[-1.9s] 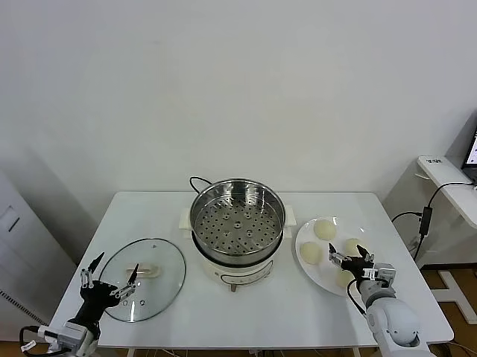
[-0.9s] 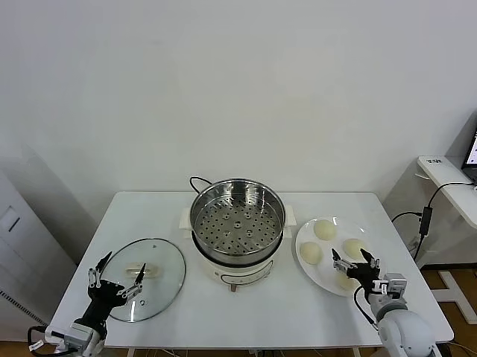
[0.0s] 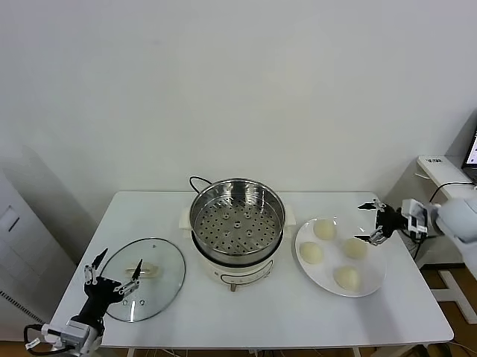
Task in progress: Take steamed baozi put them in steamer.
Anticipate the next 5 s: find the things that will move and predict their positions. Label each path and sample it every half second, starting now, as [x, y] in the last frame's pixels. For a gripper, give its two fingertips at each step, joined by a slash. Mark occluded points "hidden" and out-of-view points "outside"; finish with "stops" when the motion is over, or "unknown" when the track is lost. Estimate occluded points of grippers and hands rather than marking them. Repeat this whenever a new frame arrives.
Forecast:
white baozi: [325, 229] [325, 229] [325, 229] [317, 210] [309, 191] [290, 184] [254, 195] [241, 204] [236, 206] stops
robot's left gripper: [107, 249]/[140, 259] [97, 249]/[132, 258] [92, 252]/[127, 260] [86, 256]/[121, 263] [78, 255]/[114, 263] [71, 253]/[109, 260] [68, 250]/[107, 256] [66, 249]/[104, 255] [67, 249]/[105, 255] [69, 244]/[108, 251] [73, 247]/[112, 253]
robot's right gripper: [363, 210]/[361, 237] [343, 214]/[346, 238] [326, 217]/[330, 240] [328, 222]/[330, 237] [318, 196]/[320, 204] [264, 171]/[272, 179] [243, 195]/[253, 199] [234, 203]/[246, 207] [224, 189]/[249, 200] [276, 158]/[290, 181] [316, 205]/[325, 230]

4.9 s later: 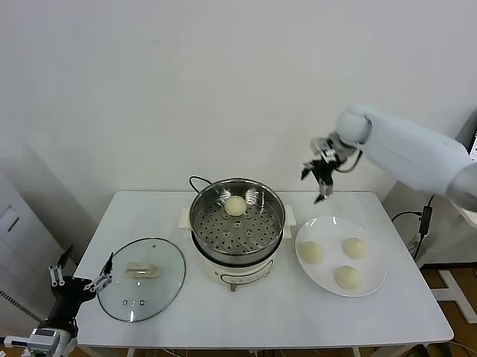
white baozi: [311, 252] [311, 252] [311, 252] [310, 252] [307, 220] [282, 201] [230, 216] [214, 225] stops
robot's left gripper: [73, 246]/[111, 252] [71, 250]/[110, 257] [68, 252]/[107, 258] [64, 255]/[103, 261] [62, 252]/[102, 257] [64, 249]/[104, 255] [61, 250]/[102, 255] [64, 251]/[105, 256] [67, 249]/[107, 255] [72, 245]/[112, 252] [73, 249]/[113, 255]
robot's right gripper: [314, 195]/[324, 219] [317, 233]/[326, 258] [315, 240]/[322, 265] [314, 248]/[318, 259] [316, 214]/[319, 221] [273, 197]/[276, 206] [227, 215]/[228, 227] [217, 214]/[218, 237] [243, 185]/[246, 212] [326, 193]/[335, 219] [349, 249]/[361, 275]

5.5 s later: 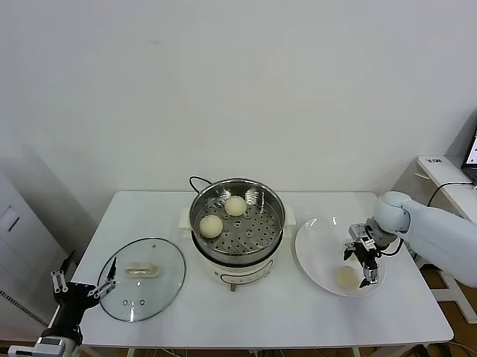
white baozi: [348, 277] [347, 276] [332, 233] [286, 218] [254, 222] [246, 242] stops
robot's left gripper: [75, 250]/[114, 257] [73, 250]/[113, 256] [74, 247]/[113, 253] [73, 246]/[113, 251] [71, 246]/[112, 252] [75, 244]/[115, 250] [76, 243]/[116, 249] [79, 240]/[118, 246] [78, 244]/[117, 250] stops
robot's right gripper: [350, 263]/[363, 290] [350, 269]/[356, 282] [332, 213]/[335, 221] [277, 184]/[284, 191] [246, 230]/[257, 233] [232, 240]/[258, 241] [253, 195]/[279, 211] [331, 181]/[344, 204] [356, 221]/[365, 245] [359, 237]/[365, 260] [358, 242]/[361, 253]

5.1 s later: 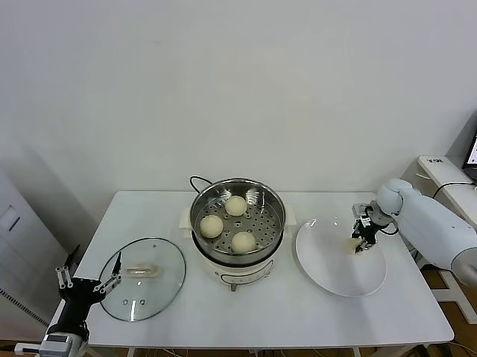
white baozi: [355, 245] [316, 194] [285, 199] [262, 214] [261, 219] stops
robot's left gripper: [79, 245]/[119, 251] [78, 242]/[118, 248] [78, 241]/[119, 247] [78, 243]/[118, 249] [79, 242]/[119, 248] [79, 242]/[120, 248] [86, 238]/[126, 245] [90, 241]/[129, 249] [97, 251]/[129, 266] [127, 263]/[141, 282] [133, 250]/[141, 268]
robot's right gripper: [358, 241]/[361, 250] [320, 190]/[322, 197] [273, 197]/[275, 204] [268, 211]/[271, 221] [265, 206]/[271, 228] [256, 176]/[255, 202] [301, 137]/[280, 150] [348, 206]/[323, 207] [371, 277]/[342, 274] [387, 293]/[355, 289] [393, 301]/[360, 296]

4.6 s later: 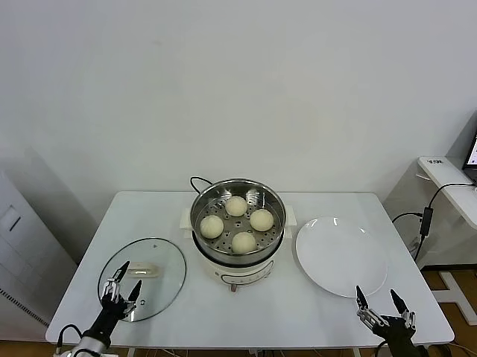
glass lid with white handle: [142, 280] [142, 280] [142, 280] [135, 258] [129, 236] [140, 221] [178, 219] [215, 216] [238, 215] stops
robot's left gripper: [129, 261]/[142, 280] [133, 248]/[140, 266] [135, 251]/[140, 262] [137, 252]/[137, 253] [105, 218]/[106, 220] [144, 196]/[145, 197] [205, 193]/[205, 194] [234, 185]/[234, 187] [237, 186]/[237, 188] [237, 188]/[237, 191] [230, 187]/[237, 204]
robot's right gripper: [389, 296]/[357, 291] [394, 302]/[361, 297] [395, 304]/[362, 299] [396, 303]/[362, 298] [387, 297]/[354, 294] [396, 301]/[363, 297] [411, 308]/[376, 303] [417, 313]/[381, 308] [419, 313]/[383, 308] [418, 311]/[382, 305] [411, 309]/[377, 304]

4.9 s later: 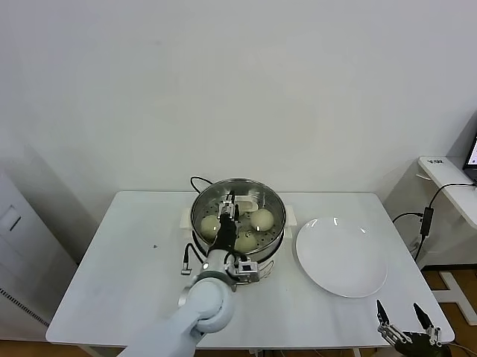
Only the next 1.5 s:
robot's left gripper: [233, 188]/[238, 202] [210, 177]/[229, 199] [157, 178]/[191, 192] [127, 215]/[162, 223]
robot's right gripper: [413, 310]/[378, 305] [400, 286]/[367, 283] [377, 258]/[346, 257] [365, 253]/[335, 253]

